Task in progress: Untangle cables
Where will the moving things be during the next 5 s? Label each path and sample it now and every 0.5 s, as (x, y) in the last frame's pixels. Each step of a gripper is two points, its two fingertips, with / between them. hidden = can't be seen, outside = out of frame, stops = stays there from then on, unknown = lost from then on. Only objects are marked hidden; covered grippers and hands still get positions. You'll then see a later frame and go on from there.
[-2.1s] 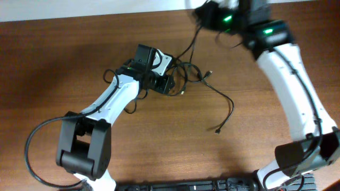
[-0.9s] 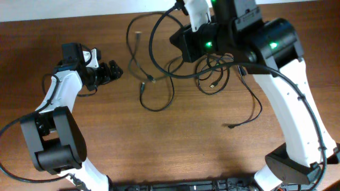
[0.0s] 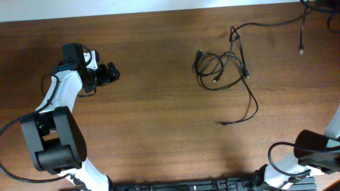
black cable with gold plug: (268, 32) (219, 41) (229, 39) (289, 18) (303, 25) (306, 26) stops
black cable with small plug: (233, 83) (233, 83) (233, 83) (233, 83) (233, 83) (233, 83) (232, 82) (236, 72) (242, 54) (248, 36) (286, 64)
black cable with large plugs: (220, 64) (219, 64) (218, 63) (218, 61) (218, 61) (218, 61) (217, 61) (209, 63) (194, 68) (179, 72) (173, 74)
robot's left gripper: (100, 83)/(120, 74) (100, 84)/(120, 74) (100, 83)/(120, 74) (100, 83)/(120, 74) (100, 83)/(120, 74) (100, 83)/(120, 74) (100, 83)/(120, 74) (101, 85)/(120, 76) (121, 81)/(138, 73) (146, 82)/(152, 82) (138, 80)/(160, 83)
robot's right gripper: outside outside (168, 2)/(168, 2) outside (308, 24)/(320, 28) (318, 29)/outside (218, 48)/(228, 55) (176, 70)/(176, 70) (166, 76)/(167, 76) (205, 31)/(205, 31) outside

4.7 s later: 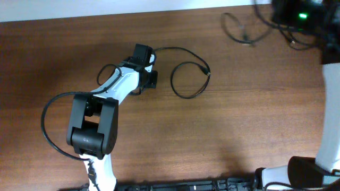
black cable with small plug: (251, 29) (310, 88) (316, 104) (314, 105) (314, 105) (315, 105) (318, 104) (329, 104) (334, 80) (326, 78) (320, 77)
robot's left gripper: (149, 82)/(149, 82) (138, 80)/(160, 83) (138, 80)/(160, 83) (138, 80)/(160, 84) (138, 80)/(160, 84) (138, 80)/(160, 84) (138, 80)/(160, 84) (138, 80)/(160, 84) (138, 80)/(160, 84) (138, 80)/(160, 84) (89, 48)/(114, 43)
robot's right gripper: (272, 2)/(272, 2) outside outside outside outside outside outside outside outside outside (159, 63)/(180, 61)

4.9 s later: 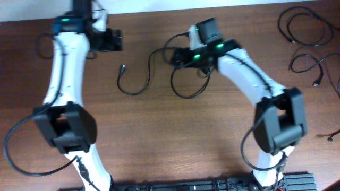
black cable with large plugs: (173, 74) (182, 81) (183, 85) (213, 66) (244, 45) (244, 47) stops
robot's left gripper: (103, 48)/(128, 46) (83, 55)/(106, 46) stops
robot's right gripper: (174, 60)/(195, 59) (163, 75)/(164, 75) (181, 98)/(189, 91) (245, 42)/(245, 41) (250, 42)/(265, 39) (229, 57)/(251, 52) (270, 98)/(308, 96) (251, 96)/(283, 92) (245, 103)/(274, 101) (250, 101)/(278, 103) (250, 101)/(278, 103)

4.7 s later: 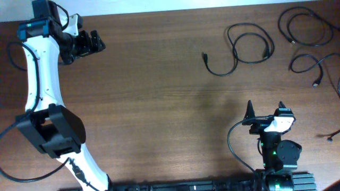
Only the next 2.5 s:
robot's left gripper: (84, 55)/(106, 46) (89, 51)/(112, 45) (83, 32)/(117, 33) (94, 104)/(124, 109) (90, 113)/(118, 112) (89, 113)/(118, 112)

